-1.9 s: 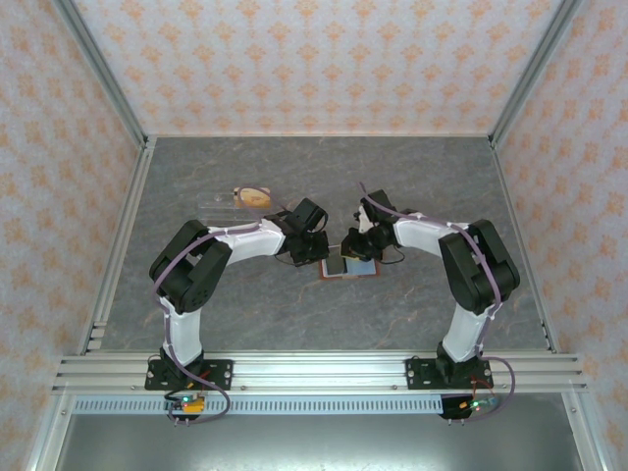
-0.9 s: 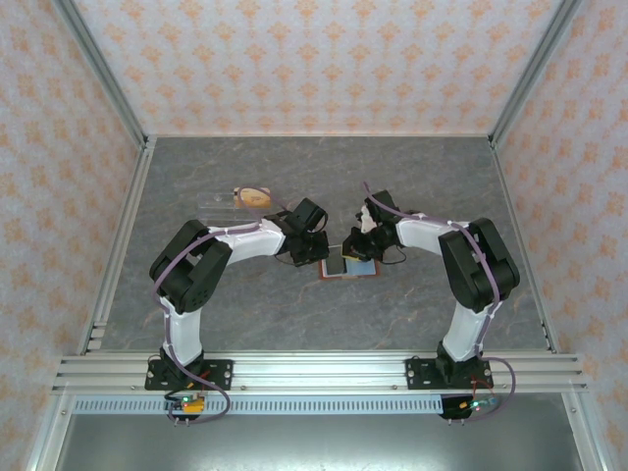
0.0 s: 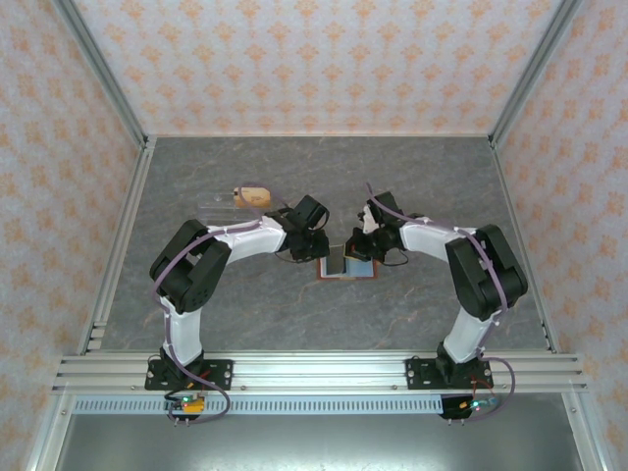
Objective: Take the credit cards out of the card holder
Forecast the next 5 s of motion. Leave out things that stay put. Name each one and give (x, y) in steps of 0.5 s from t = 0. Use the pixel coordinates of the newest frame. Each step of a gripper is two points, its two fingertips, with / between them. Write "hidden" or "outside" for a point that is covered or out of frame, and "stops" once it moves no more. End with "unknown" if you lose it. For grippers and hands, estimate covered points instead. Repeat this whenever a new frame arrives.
brown card holder with blue sleeves: (346, 263) (348, 262) (350, 261) (351, 261) (351, 261) (351, 261) (350, 260) (352, 261) (365, 257) (359, 258) (354, 257)
black credit card: (336, 260) (337, 260) (339, 260) (339, 260) (339, 260) (339, 260) (338, 259) (345, 260) (358, 255) (351, 256) (348, 255)
robot's left gripper: (321, 255)/(325, 253) (326, 253)/(328, 252) (332, 253)/(333, 253) (332, 255)/(332, 255) (331, 255)/(332, 255) (331, 255)/(332, 255) (330, 254)/(332, 254) (326, 253)/(331, 252) (323, 251)/(328, 249) (339, 247)/(340, 247) (336, 253)/(336, 253)
robot's right gripper: (346, 254)/(346, 254) (352, 254)/(352, 254) (352, 254)/(352, 254) (349, 255)/(352, 256) (350, 267)/(355, 270) (347, 267)/(351, 270) (348, 268)/(348, 268) (357, 267)/(357, 267) (370, 261)/(370, 261) (361, 262)/(361, 262) (357, 262)/(357, 262)

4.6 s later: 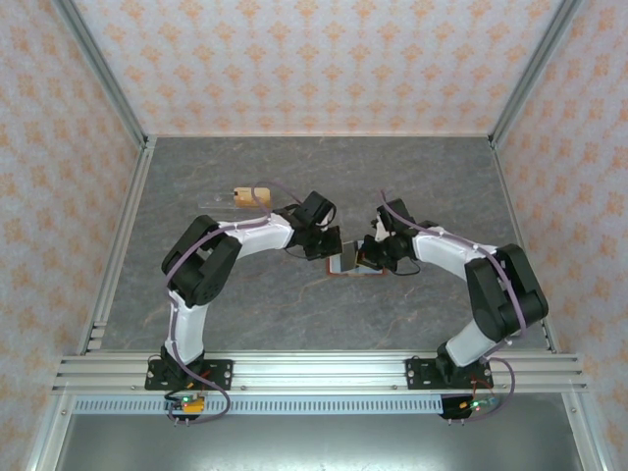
black credit card: (348, 256) (348, 254) (343, 239) (339, 220) (328, 210) (321, 205) (299, 210) (264, 221) (229, 232) (218, 233) (217, 232)
robot's left gripper: (339, 251)/(339, 251) (336, 253)/(336, 253) (331, 251)/(333, 251) (296, 225)/(318, 215) (308, 218)/(323, 206) (313, 207)/(321, 199) (313, 205)/(313, 204) (252, 222)/(252, 222) (211, 227)/(211, 227) (207, 228)/(207, 228) (212, 227)/(212, 227)
robot's right gripper: (359, 262)/(359, 262) (357, 261)/(357, 261) (367, 254)/(367, 254) (362, 233)/(362, 233) (337, 216)/(337, 216) (333, 214)/(333, 214) (331, 213)/(337, 217) (342, 217)/(361, 224) (346, 218)/(368, 224) stops

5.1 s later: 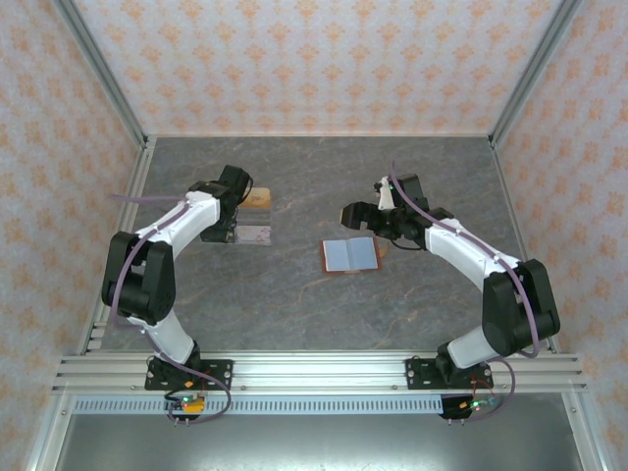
robot's left gripper: (213, 228)/(213, 228) (213, 228)/(213, 227) (214, 226)/(215, 221) (207, 219)/(212, 207) (271, 229)/(291, 218) (316, 246)/(327, 242) (328, 250)/(332, 249) (334, 247)/(338, 246) (274, 217)/(299, 209) (171, 239)/(206, 221) (145, 259)/(179, 239)
robot's right gripper: (344, 219)/(370, 225) (344, 219)/(370, 226) (344, 220)/(370, 227) (343, 226)/(369, 230) (346, 237)/(369, 239) (358, 244)/(379, 247) (361, 251)/(379, 254) (361, 251)/(376, 254) (368, 211)/(400, 220) (419, 193)/(455, 207) (448, 219)/(481, 236)

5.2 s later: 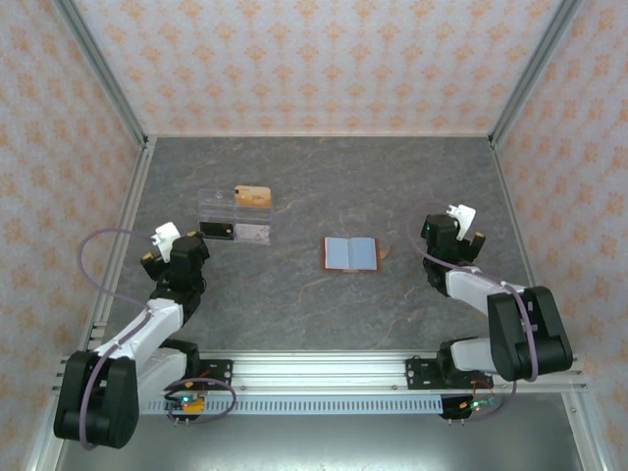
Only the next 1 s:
robot's left gripper: (152, 254)/(186, 237) (172, 236)/(207, 226) (180, 226)/(214, 218)
robot's right gripper: (441, 220)/(475, 234) (432, 215)/(466, 225) (427, 216)/(460, 225)

